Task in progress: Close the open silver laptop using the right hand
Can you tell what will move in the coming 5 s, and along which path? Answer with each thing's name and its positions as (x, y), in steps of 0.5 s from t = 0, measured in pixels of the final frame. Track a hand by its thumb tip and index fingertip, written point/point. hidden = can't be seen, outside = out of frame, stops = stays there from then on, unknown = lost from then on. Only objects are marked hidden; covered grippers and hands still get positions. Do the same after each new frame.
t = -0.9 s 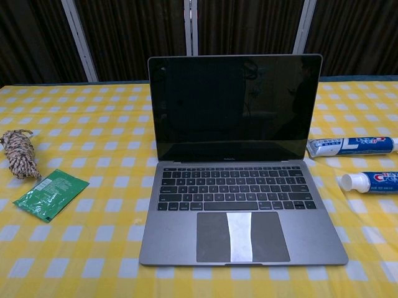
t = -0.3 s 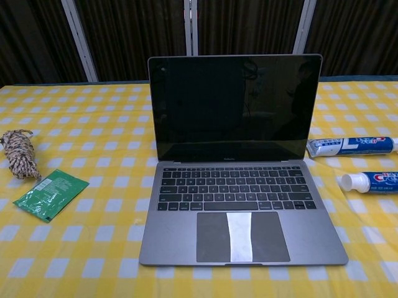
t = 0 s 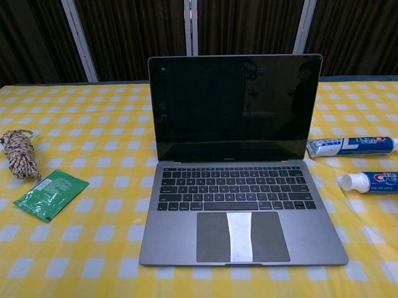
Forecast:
silver laptop: (239, 163) (239, 163) (239, 163) (239, 164) (240, 167) (241, 194) (242, 207) (241, 213) stops
right robot hand: outside (335, 9)/(287, 12) (297, 29)/(256, 35) (293, 33)/(253, 50) (295, 42)/(252, 61) (294, 81)/(238, 107) (302, 156)/(245, 173) (309, 209)/(254, 219) (315, 218)/(259, 224) (352, 95)/(310, 95) outside

